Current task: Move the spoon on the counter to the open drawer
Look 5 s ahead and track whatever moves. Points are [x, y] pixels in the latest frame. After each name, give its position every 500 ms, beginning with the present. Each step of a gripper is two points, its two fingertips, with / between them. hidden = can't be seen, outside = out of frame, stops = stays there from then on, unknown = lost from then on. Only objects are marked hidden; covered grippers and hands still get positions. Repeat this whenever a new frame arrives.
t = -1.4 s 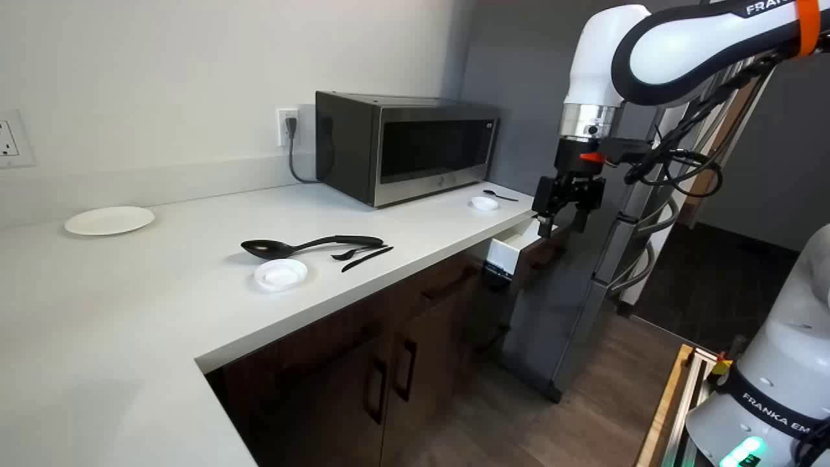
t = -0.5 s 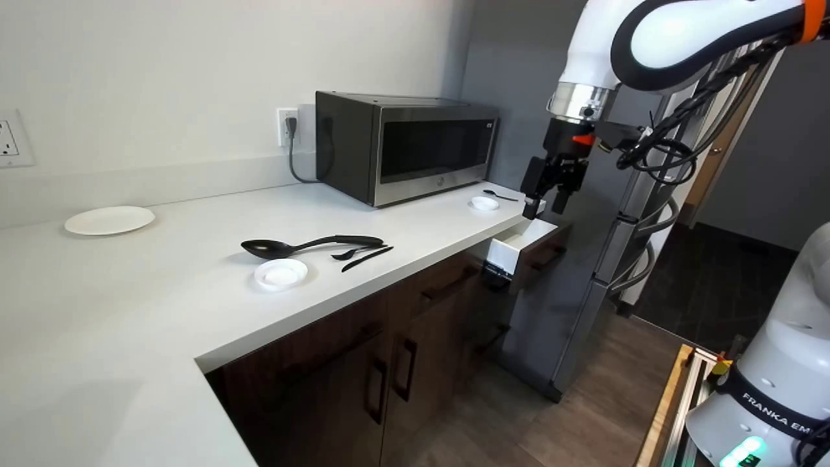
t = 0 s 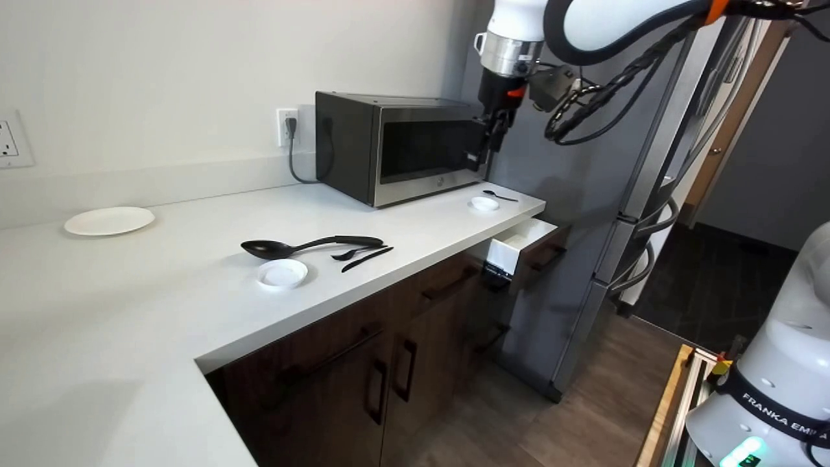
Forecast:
gripper: [495, 151]/[475, 169] [431, 124]/[414, 153] [417, 130]/[401, 160] [410, 146]/[394, 175] [380, 194]/[365, 222] [366, 204]/[355, 233] [359, 205]/[351, 233] [349, 213]/[341, 239] [336, 213]/[328, 239] [330, 219]/[323, 244] [331, 231]/[327, 244]

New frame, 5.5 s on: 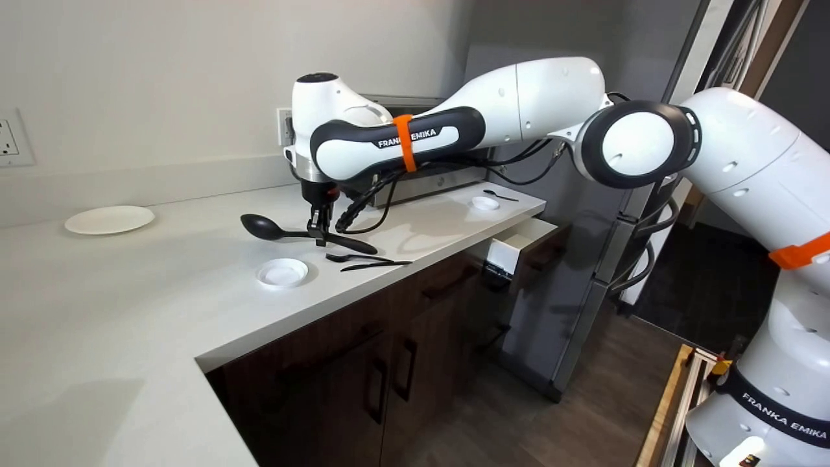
large black serving spoon: [307, 233] [287, 190] [307, 139] [346, 105] [408, 95] [438, 98] [464, 100] [509, 111] [522, 135] [536, 158] [544, 178]
gripper: [324, 239]/[323, 243] [305, 198]/[303, 202] [325, 150]/[321, 153] [356, 122]/[351, 123] [417, 113]/[411, 113] [439, 116]/[433, 115] [461, 108]/[456, 107] [520, 122]/[515, 120] [542, 167]/[538, 165] [541, 165]/[537, 163] [560, 187]/[556, 185]

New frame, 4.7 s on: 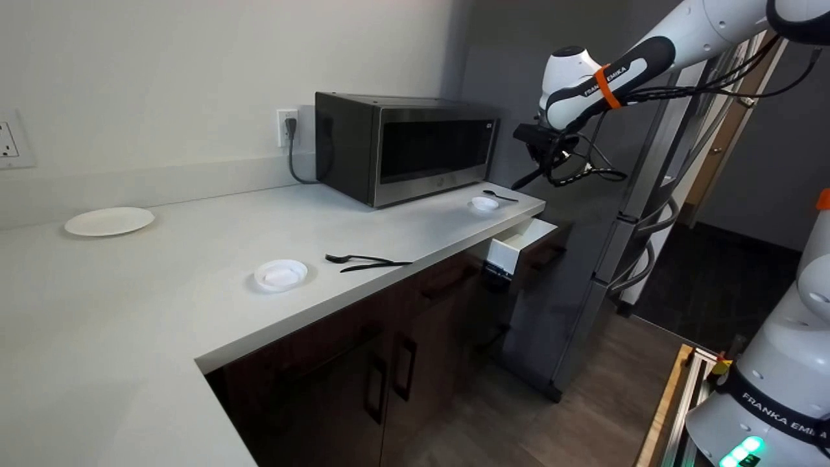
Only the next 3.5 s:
large black serving spoon: [542, 169] [546, 186] [551, 204] [551, 214] [550, 218] [542, 231] [537, 237] [537, 239]
gripper: [546, 174]/[542, 173] [566, 190]/[562, 189] [563, 208]/[559, 207] [563, 215]/[559, 213] [560, 217]/[556, 216] [549, 229]/[545, 228] [538, 231]/[534, 230] [545, 234]/[531, 231]

